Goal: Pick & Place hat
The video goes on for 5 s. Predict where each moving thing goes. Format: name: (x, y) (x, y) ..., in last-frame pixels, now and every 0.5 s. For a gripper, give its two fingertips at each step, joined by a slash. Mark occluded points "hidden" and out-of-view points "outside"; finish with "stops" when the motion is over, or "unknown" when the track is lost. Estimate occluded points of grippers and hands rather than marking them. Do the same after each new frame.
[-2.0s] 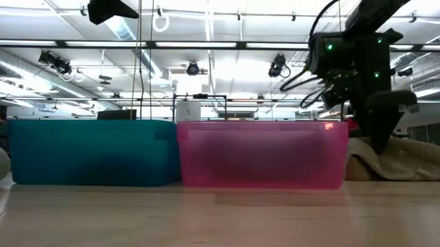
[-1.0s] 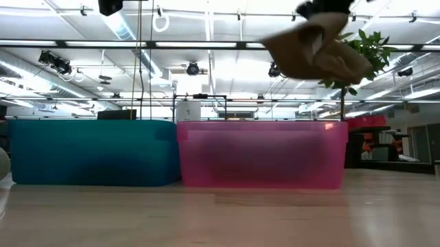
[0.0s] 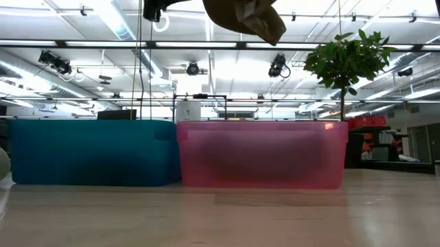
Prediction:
tan baseball cap: (245, 10) (241, 8) (237, 7) (229, 5) (227, 1) hidden hidden hidden hidden hidden (177, 10)
robot's left gripper: outside outside outside (197, 1)/(197, 1) outside outside outside outside outside outside outside

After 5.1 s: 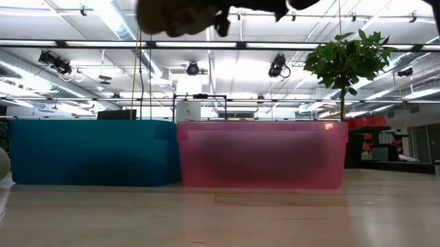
tan baseball cap: (177, 10) (143, 47) (125, 79) (129, 97) (131, 104) (136, 115) (153, 111) (170, 105) (175, 110) (178, 117) (181, 123)
teal plastic bin: (95, 152) (95, 152) (95, 152) (95, 152) (98, 152) (104, 152) (111, 152) stops
pink plastic bin: (263, 154) (263, 154) (263, 154) (263, 154) (265, 154) (272, 154) (279, 154) stops
robot's right gripper: outside (156, 1)/(156, 2) (141, 55)/(141, 55) (138, 69)/(138, 69) (134, 87)/(134, 87) (140, 104)/(143, 115) (160, 90)/(170, 116) (202, 99)/(211, 116) (233, 97)/(242, 117) (200, 82)/(207, 102) (176, 95)/(181, 103)

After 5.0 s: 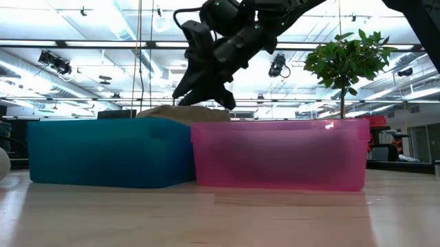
tan baseball cap: (181, 123) (172, 122) (166, 120) stops
robot's right gripper: (176, 95)/(181, 103) (166, 119)/(166, 120) (148, 111)/(149, 112) (162, 77)/(163, 78) (193, 30)/(193, 31) (246, 12)/(246, 13) (283, 15)/(283, 16) (303, 25)/(302, 26) (306, 41)/(306, 41) (305, 44)/(305, 44) (303, 50)/(303, 50)

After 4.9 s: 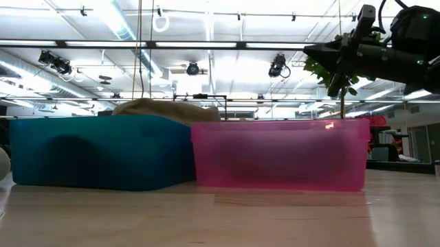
tan baseball cap: (1, 164) (1, 164) (1, 164) (2, 165) (3, 166) hidden hidden (72, 27) (137, 30) (169, 33) (176, 35)
robot's left gripper: outside outside outside outside outside outside outside (91, 6)/(90, 6) (166, 11)/(166, 11) (189, 12)/(189, 12) (201, 12)/(201, 12)
robot's right gripper: (303, 49)/(303, 50) (303, 51)/(302, 52) (303, 51)/(302, 52) (302, 52)/(302, 53) (302, 53)/(302, 54) (302, 53)/(302, 54) (304, 45)/(303, 46) (293, 31)/(293, 32) (285, 20)/(285, 22) (262, 16)/(261, 38) (227, 1)/(226, 22)

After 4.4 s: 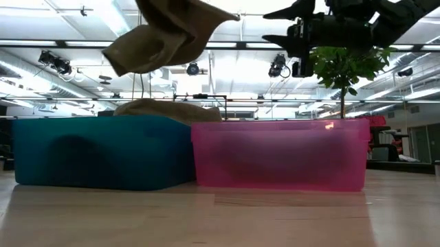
tan baseball cap: (167, 33) (175, 35) (182, 36) (187, 40) (179, 52) (153, 62) (140, 77) (137, 95) (136, 106) (134, 106) (126, 107)
robot's left gripper: (183, 14)/(183, 14) (201, 11)/(201, 11) (194, 17)/(192, 17) (168, 5)/outside outside outside outside outside (159, 25)/(159, 12) (156, 55)/(156, 45) (168, 73)/(168, 73)
robot's right gripper: (264, 18)/(263, 36) outside/(234, 23) (222, 10)/(222, 11) (226, 24)/(226, 25) (225, 33)/(225, 33) (196, 29)/(196, 30) (175, 54)/(175, 54) (171, 81)/(170, 82) (176, 82)/(175, 93) (187, 67)/(187, 91) (206, 36)/(209, 52)

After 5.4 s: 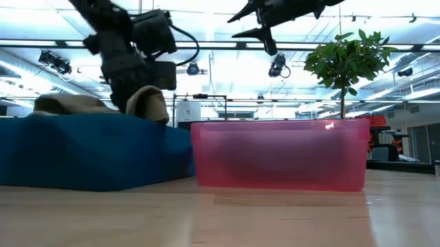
robot's left gripper: (147, 144)/(147, 144) (166, 119)/(166, 119) (144, 90)/(144, 90) (125, 98)/(125, 98) (120, 108)/(127, 107) (97, 135)/(97, 135) (108, 137)/(108, 139) (103, 157)/(101, 159) (95, 143)/(95, 143) (138, 57)/(138, 57) outside
robot's right gripper: (227, 23)/(231, 37) (228, 25)/(232, 38) (228, 26)/(233, 39) (229, 29)/(234, 42) (229, 29)/(234, 42) (229, 28)/(233, 41) (229, 28)/(233, 41) (229, 29)/(233, 41) (229, 29)/(233, 42) outside/(225, 12) outside

